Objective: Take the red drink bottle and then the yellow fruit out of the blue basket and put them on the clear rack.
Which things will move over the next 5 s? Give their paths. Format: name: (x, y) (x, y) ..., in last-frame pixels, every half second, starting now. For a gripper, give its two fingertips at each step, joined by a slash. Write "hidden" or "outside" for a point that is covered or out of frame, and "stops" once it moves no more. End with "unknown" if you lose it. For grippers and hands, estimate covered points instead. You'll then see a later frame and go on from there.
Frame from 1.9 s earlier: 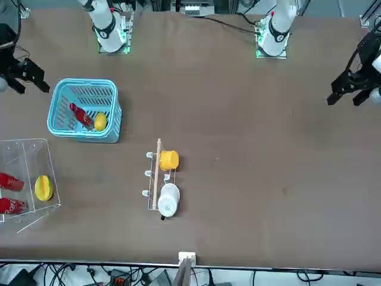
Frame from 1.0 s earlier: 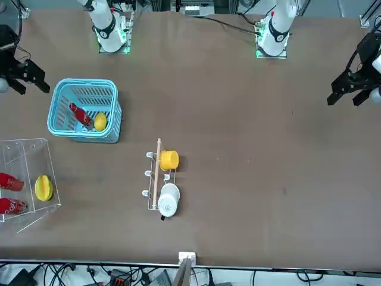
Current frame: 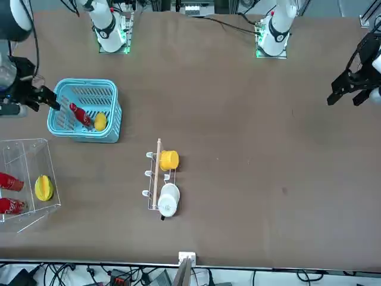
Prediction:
red drink bottle: (82, 117) (82, 117) (82, 117) (82, 117) (82, 117) (82, 117) (82, 117) (80, 117) (59, 114) (34, 112) (14, 118)
left gripper: (59, 108)/(37, 110) (68, 110)/(48, 112) (75, 111)/(57, 113) (78, 111)/(62, 113) (82, 111)/(67, 113) (82, 111)/(69, 113) (82, 110)/(71, 112) (78, 109)/(70, 111) (56, 104)/(47, 106) (29, 99)/(18, 101) (6, 103)/(0, 106)

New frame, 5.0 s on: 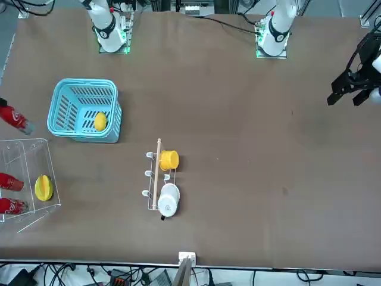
red drink bottle: (14, 118) (4, 136) (0, 151) (2, 150) (3, 152) (3, 154) stops
left gripper: (6, 103)/(0, 106) outside outside outside outside outside outside outside (46, 109)/(25, 113) (72, 106)/(53, 109) (86, 109)/(68, 111)

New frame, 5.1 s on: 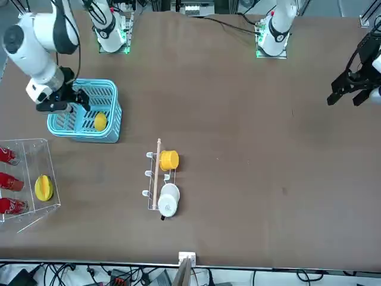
yellow lemon: (100, 122) (100, 122) (100, 122) (100, 122) (100, 122) (100, 122) (100, 122) (100, 122) (100, 122) (96, 122) (83, 115)
left gripper: (89, 110)/(71, 111) (96, 113)/(79, 114) (104, 118)/(88, 119) (107, 120)/(92, 120) (108, 120)/(92, 121) (108, 121)/(93, 122) (108, 122)/(93, 123) (107, 123)/(93, 123) (107, 123)/(94, 124) (104, 123)/(90, 124) (92, 115)/(76, 116)

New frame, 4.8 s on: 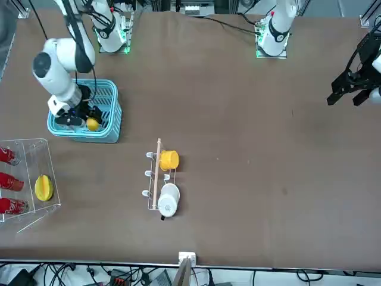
yellow lemon: (92, 122) (74, 108) (49, 115) (34, 128) (31, 140) (31, 144) (34, 148) (38, 153) (40, 155) stops
left gripper: (101, 122)/(85, 123) (84, 107)/(66, 109) (60, 112)/(40, 115) (45, 124)/(25, 129) (41, 135)/(23, 144) (40, 139)/(24, 149) (42, 142)/(28, 153) (45, 147)/(33, 158) (46, 148)/(34, 160) stops

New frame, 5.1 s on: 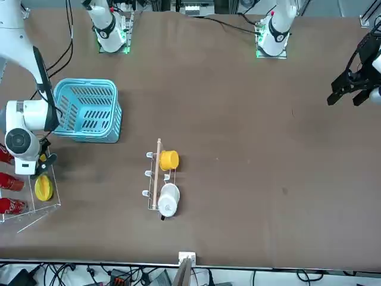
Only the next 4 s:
left gripper: (46, 150)/(35, 162) (46, 149)/(34, 164) (38, 147)/(24, 165) (31, 142)/(10, 153) (30, 132)/(6, 138) (31, 120)/(6, 123) (32, 108)/(7, 107) (45, 92)/(20, 92) (50, 87)/(25, 87)

